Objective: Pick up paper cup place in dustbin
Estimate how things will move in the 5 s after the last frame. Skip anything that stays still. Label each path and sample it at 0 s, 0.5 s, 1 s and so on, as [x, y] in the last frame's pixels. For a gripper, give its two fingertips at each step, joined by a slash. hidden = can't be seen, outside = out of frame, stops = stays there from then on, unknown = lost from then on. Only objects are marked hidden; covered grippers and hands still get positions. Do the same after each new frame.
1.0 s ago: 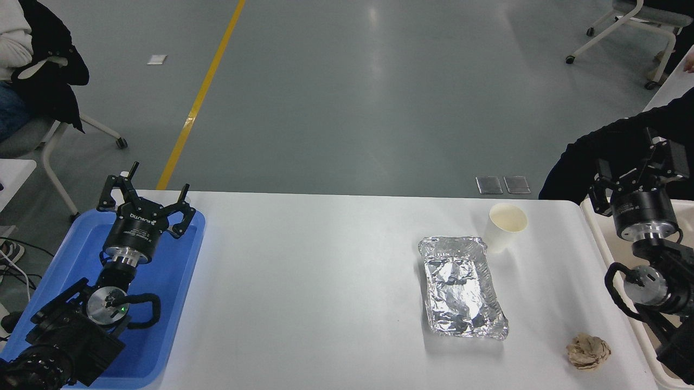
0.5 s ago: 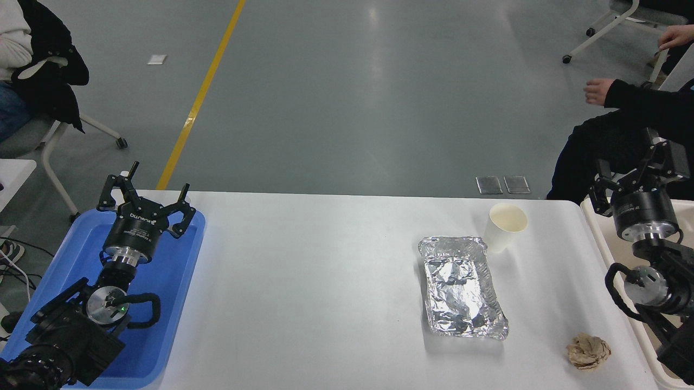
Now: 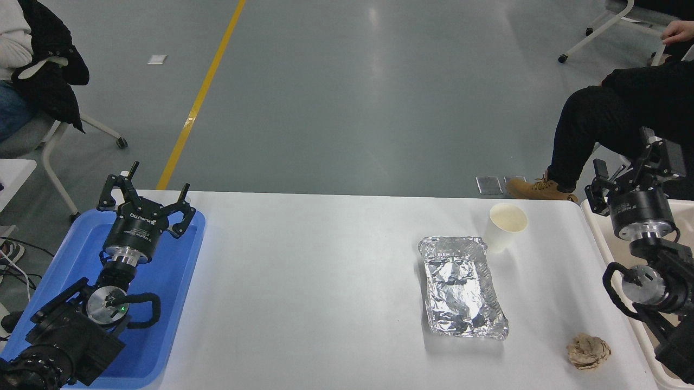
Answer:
robot's right gripper: [639, 130]/[596, 159] [639, 111]/[595, 142] [618, 57]/[591, 99] [630, 88]/[642, 134] [598, 114]/[646, 143] [550, 144]/[607, 155] [506, 148]/[556, 153] [516, 163]/[565, 168] [530, 199]/[576, 206] [518, 212]/[561, 220] [520, 219]/[557, 226]

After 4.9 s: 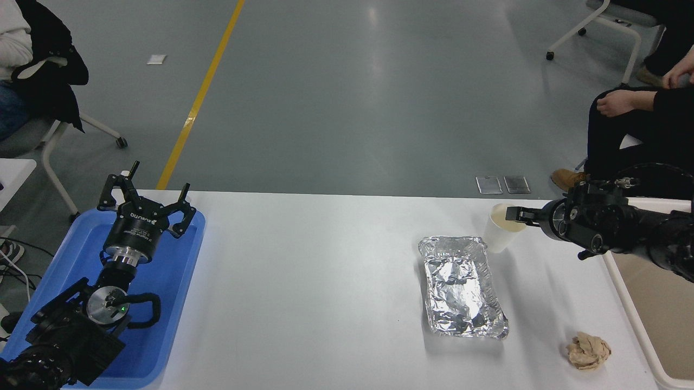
white paper cup: [503, 227] [505, 226] [499, 227] [520, 184] [554, 140] [586, 110] [609, 111] hidden hidden hidden [680, 277]
robot's right gripper: [518, 217]/[560, 225] [531, 224]/[537, 225] [520, 232]/[520, 232] [532, 191]/[532, 191] [586, 130]/[586, 130] [623, 100]/[623, 100] [632, 105]/[632, 105] outside outside outside [689, 266]/outside

